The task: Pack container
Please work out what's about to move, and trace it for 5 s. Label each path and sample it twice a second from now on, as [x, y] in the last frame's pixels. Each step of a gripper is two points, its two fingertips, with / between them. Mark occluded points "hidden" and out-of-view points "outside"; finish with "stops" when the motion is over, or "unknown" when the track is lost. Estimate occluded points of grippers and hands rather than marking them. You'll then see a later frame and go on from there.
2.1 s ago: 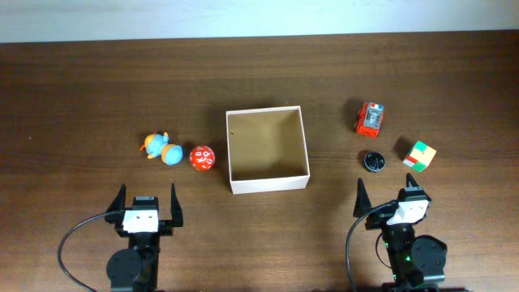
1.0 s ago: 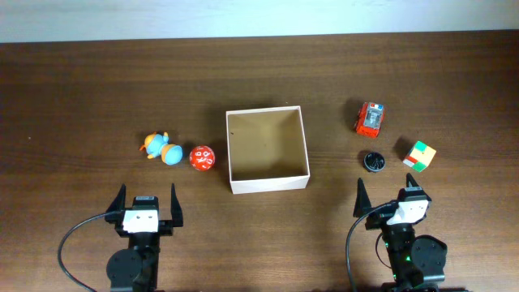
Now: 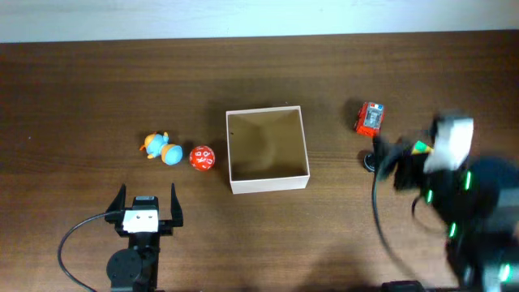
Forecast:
red toy truck: [370, 119] [370, 119] [370, 119] [370, 119] [370, 119] [370, 119] [371, 119] [375, 118] [378, 116] [379, 114] [368, 93]
robot's right gripper: [375, 134]/[423, 128] [338, 96]/[375, 96] [352, 98]/[389, 111] [360, 104]/[393, 118] [353, 116]/[386, 125] [352, 121]/[381, 128] [360, 125]/[387, 128] [362, 123]/[389, 124] [364, 116]/[387, 115] [365, 118]/[386, 118] [367, 106]/[386, 106]

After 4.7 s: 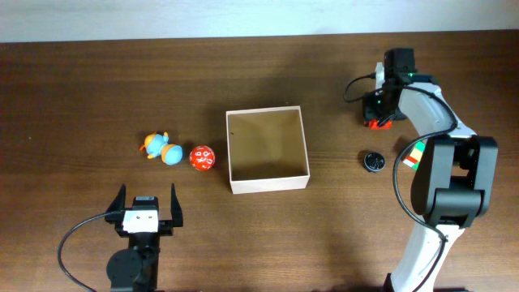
red toy truck: [379, 112] [361, 80] [332, 60] [264, 83] [252, 117] [252, 130] [250, 135] [249, 140] stops
robot's right gripper: [366, 112]/[386, 112] [362, 94]/[381, 94] [326, 47]/[334, 49] [253, 86]/[261, 85] [229, 119]/[249, 110] [240, 128]/[260, 124] [235, 129]/[254, 128] [231, 128]/[254, 127] [236, 134]/[259, 131] [253, 127]/[269, 124] [252, 128]/[267, 125]

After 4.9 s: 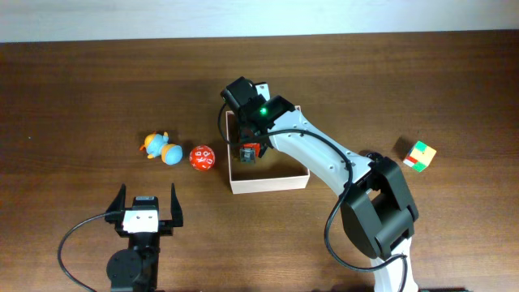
robot's right gripper: [253, 129]/[267, 126] [251, 127]/[267, 124] [250, 126]/[269, 123] [249, 132]/[268, 128] [243, 131]/[265, 124] [241, 151]/[265, 142] [236, 153]/[258, 142] [240, 154]/[255, 146] [243, 156]/[256, 150] [246, 157]/[258, 152] [238, 150]/[257, 142]

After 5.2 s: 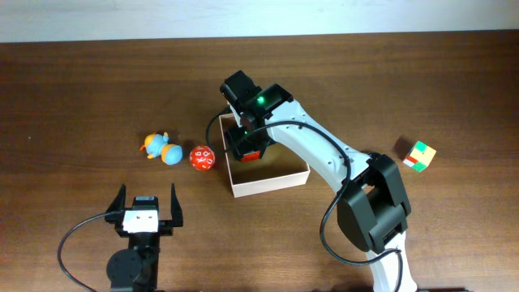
red toy truck: [247, 144] [247, 144] [247, 144] [247, 144] [243, 145] [238, 147] [236, 147] [236, 147] [238, 146] [242, 143] [247, 140]
robot's right gripper: [235, 151]/[259, 140] [252, 132]/[262, 129] [262, 130]/[270, 127] [258, 138]/[265, 135] [251, 142]/[258, 139] [246, 144]/[253, 141] [248, 143]/[259, 139] [261, 136]/[273, 135] [274, 128]/[285, 129] [284, 122]/[295, 126] [284, 121]/[294, 126]

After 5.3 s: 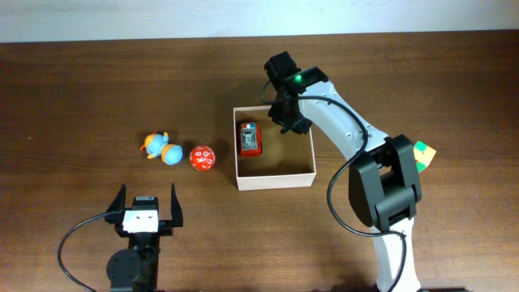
red toy truck: [250, 139] [257, 134] [265, 130] [269, 127] [268, 128] [264, 129] [262, 131] stops
white cardboard box: [274, 147] [281, 143] [287, 140] [291, 138] [290, 138] [287, 138] stops
robot's right gripper: [285, 121]/[294, 126] [299, 117]/[308, 124] [301, 117]/[314, 124] [299, 119]/[313, 122] [283, 126]/[298, 126] [273, 131]/[287, 129] [273, 130]/[287, 128] [270, 133]/[284, 130] [269, 132]/[284, 129] [277, 129]/[294, 126] [294, 105]/[316, 101]

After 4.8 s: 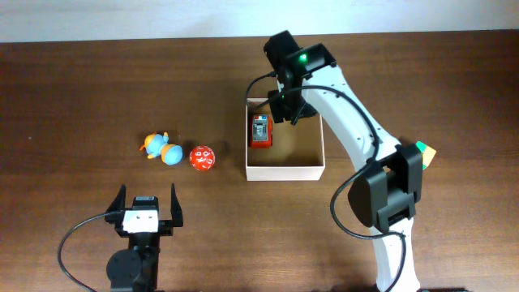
multicoloured puzzle cube: [419, 156] [419, 156] [419, 156] [419, 156] [419, 156] [419, 156] [419, 156] [419, 156] [416, 157] [411, 155] [399, 148]
robot's right gripper: [279, 117]/[298, 114] [349, 87]/[373, 87] [375, 120]/[400, 122] [404, 136]/[433, 151] [416, 137]/[440, 159] [409, 142]/[432, 162] [407, 141]/[429, 161] [407, 141]/[429, 160] [407, 147]/[423, 162] [404, 146]/[420, 161] [390, 131]/[404, 145]

